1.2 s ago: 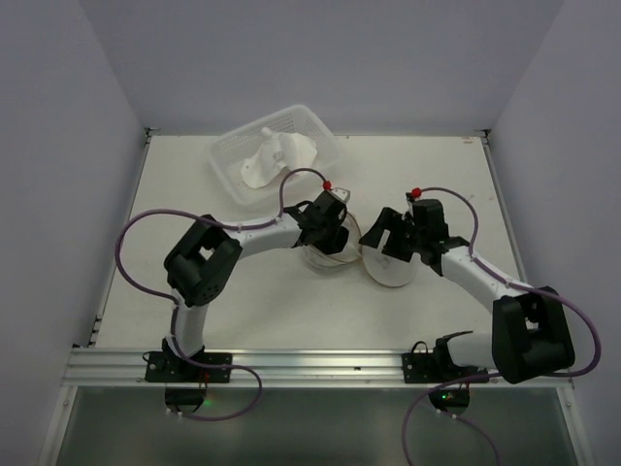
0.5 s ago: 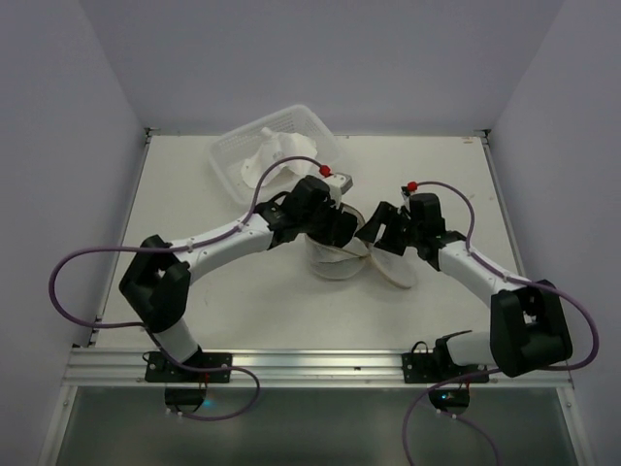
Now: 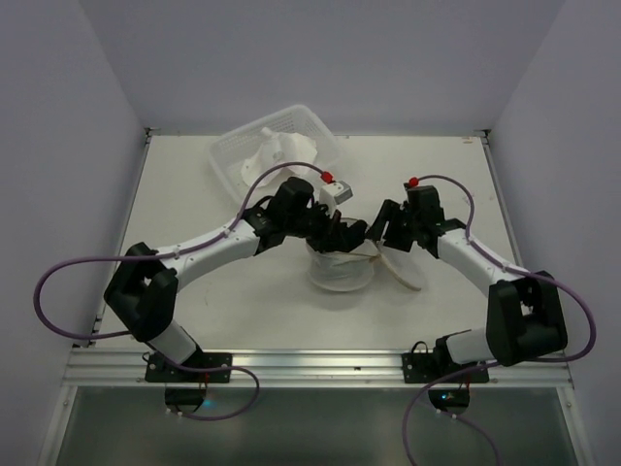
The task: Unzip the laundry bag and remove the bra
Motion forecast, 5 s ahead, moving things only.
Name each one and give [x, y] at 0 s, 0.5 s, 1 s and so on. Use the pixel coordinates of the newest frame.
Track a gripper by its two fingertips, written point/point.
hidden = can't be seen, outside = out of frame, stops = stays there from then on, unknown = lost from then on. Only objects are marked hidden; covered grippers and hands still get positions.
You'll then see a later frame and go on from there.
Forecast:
round white mesh laundry bag: [362, 258] [362, 260] [352, 249] [351, 244] [351, 243] [351, 243] [351, 243] [351, 243] [349, 243] [353, 242] [367, 237]
black bra: [342, 236] [349, 219] [355, 200] [342, 152] [288, 110] [274, 163] [272, 164] stops
robot's left gripper: [346, 247]/[346, 247] [345, 214]/[345, 214] [353, 192]/[353, 192] [348, 146]/[348, 146] [270, 82]/[270, 82] [283, 162]/[284, 162] [274, 152]/[301, 151] [281, 201]/[307, 202] [291, 239]/[310, 238] [298, 243]/[299, 243] [332, 236]/[332, 236]
robot's right gripper: [366, 235]/[383, 241] [365, 236]/[383, 241] [363, 246]/[385, 252] [373, 229]/[397, 236] [373, 224]/[398, 231] [372, 232]/[397, 239] [378, 233]/[405, 243] [393, 251]/[415, 269] [392, 266]/[402, 275] [405, 259]/[405, 259] [412, 223]/[412, 223]

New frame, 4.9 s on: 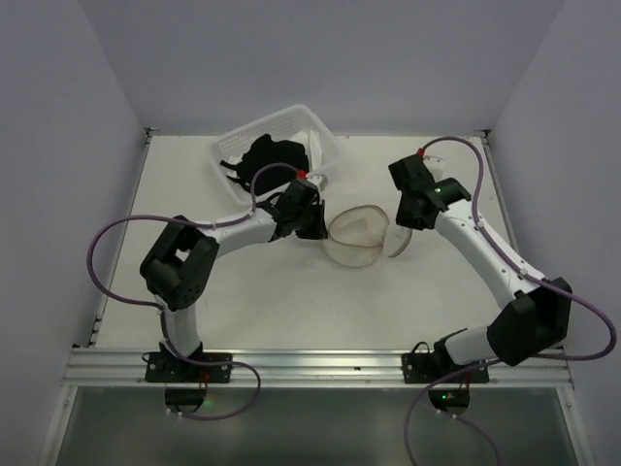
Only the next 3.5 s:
round white mesh laundry bag: [367, 236] [371, 247] [367, 253] [361, 253] stops
robot's left gripper: [327, 235]/[327, 235] [344, 248]/[344, 248] [340, 257]/[340, 257] [318, 252]/[330, 252] [271, 229]/[301, 226] [186, 165]/[226, 157] [99, 153]/[150, 138] [83, 157]/[134, 139]
robot's right gripper: [412, 222]/[412, 222] [388, 225]/[388, 225] [344, 240]/[345, 240] [330, 237]/[342, 239] [341, 200]/[371, 203] [438, 152]/[478, 162] [521, 159]/[573, 172] [520, 159]/[573, 170]

